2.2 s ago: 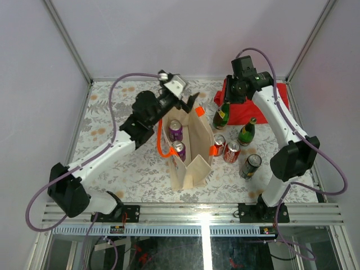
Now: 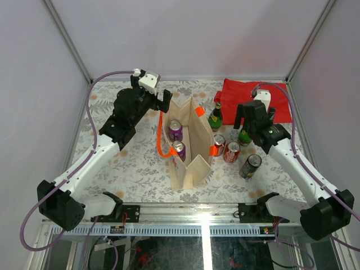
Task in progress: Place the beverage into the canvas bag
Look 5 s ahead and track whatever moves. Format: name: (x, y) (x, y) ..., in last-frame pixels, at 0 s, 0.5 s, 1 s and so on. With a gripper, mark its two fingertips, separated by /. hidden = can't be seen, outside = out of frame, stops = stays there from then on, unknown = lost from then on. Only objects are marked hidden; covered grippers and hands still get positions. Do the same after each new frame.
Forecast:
green glass bottle: (247, 133) (247, 133) (247, 133) (247, 133) (247, 132) (244, 126) (242, 119) (239, 127) (237, 132) stops
robot's left gripper: (151, 83)/(172, 93) (152, 84)/(173, 94) (153, 87)/(173, 97) (154, 89)/(174, 99) (154, 89)/(174, 99) (155, 89)/(174, 99) (155, 90)/(175, 99) (155, 90)/(175, 99) (156, 90)/(176, 100) stops
robot's right gripper: (241, 120)/(261, 123) (243, 126)/(261, 129) (245, 124)/(261, 129) (247, 125)/(256, 127) (248, 126)/(256, 128) (246, 117)/(254, 119) (244, 107)/(252, 108) (250, 87)/(250, 87) (245, 96)/(245, 96) (238, 88)/(250, 91) (240, 109)/(252, 112)

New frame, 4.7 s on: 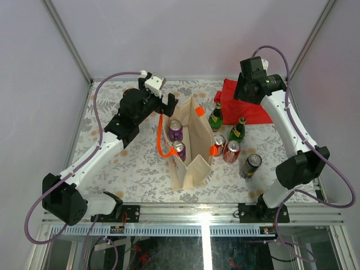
green glass bottle: (237, 132) (237, 132) (237, 132) (237, 132) (237, 132) (237, 132) (237, 126) (236, 121) (235, 126) stops
robot's right gripper: (239, 98)/(250, 100) (237, 115)/(247, 116) (237, 121)/(247, 122) (236, 124)/(246, 124) (237, 125)/(246, 125) (238, 125)/(245, 125) (238, 122)/(244, 123) (238, 112)/(244, 113) (237, 118)/(244, 118) (236, 120)/(242, 121) (236, 126)/(242, 126)

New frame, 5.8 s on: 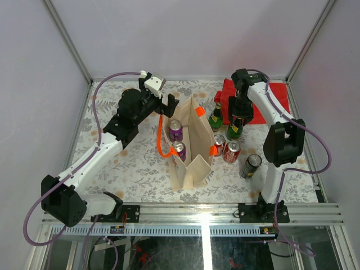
robot's right gripper: (232, 124)/(243, 125) (233, 124)/(242, 125) (233, 119)/(242, 119) (235, 116)/(240, 117) (233, 122)/(243, 123) (233, 122)/(245, 124) (230, 121)/(242, 122) (230, 116)/(240, 117) (230, 116)/(239, 116) stops

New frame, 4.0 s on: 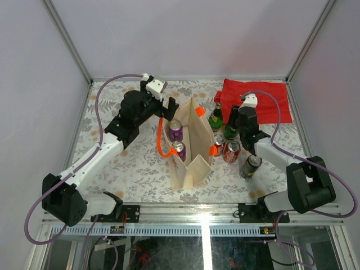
robot's right gripper: (231, 116)/(239, 116) (233, 116)/(241, 117) (233, 116)/(241, 117) (236, 107)/(240, 107) (235, 108)/(240, 109) (234, 108)/(239, 108) (229, 106)/(240, 106) (227, 85)/(239, 85) (221, 79)/(229, 80) (235, 101)/(244, 101) (234, 106)/(241, 107)

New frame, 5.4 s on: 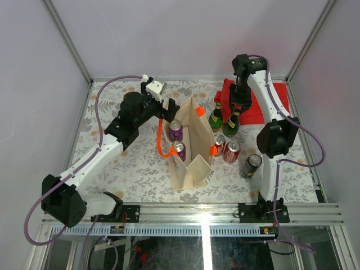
green glass bottle: (232, 124) (232, 124) (232, 124) (232, 124) (232, 123) (233, 121) (234, 118) (232, 118) (233, 115) (233, 112) (234, 108)
robot's right gripper: (232, 113)/(240, 114) (231, 116)/(240, 116) (232, 117)/(240, 117) (233, 117)/(239, 117) (233, 117)/(239, 117) (234, 113)/(240, 113) (235, 111)/(241, 111) (233, 111)/(239, 111) (235, 108)/(241, 108) (236, 106)/(242, 106) (237, 100)/(244, 101)

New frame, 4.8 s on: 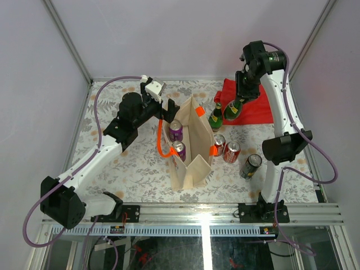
green glass bottle: (233, 109) (235, 105) (233, 103) (234, 106) (236, 110) (236, 113) (234, 113) (232, 113) (227, 109) (223, 106) (220, 101)
robot's right gripper: (236, 102)/(243, 103) (238, 98)/(245, 99) (238, 96)/(244, 97) (238, 96)/(245, 96) (239, 102)/(246, 102) (240, 104)/(247, 105) (240, 108)/(247, 108) (238, 104)/(245, 105) (235, 101)/(242, 103) (233, 98)/(239, 100) (230, 94)/(237, 96)

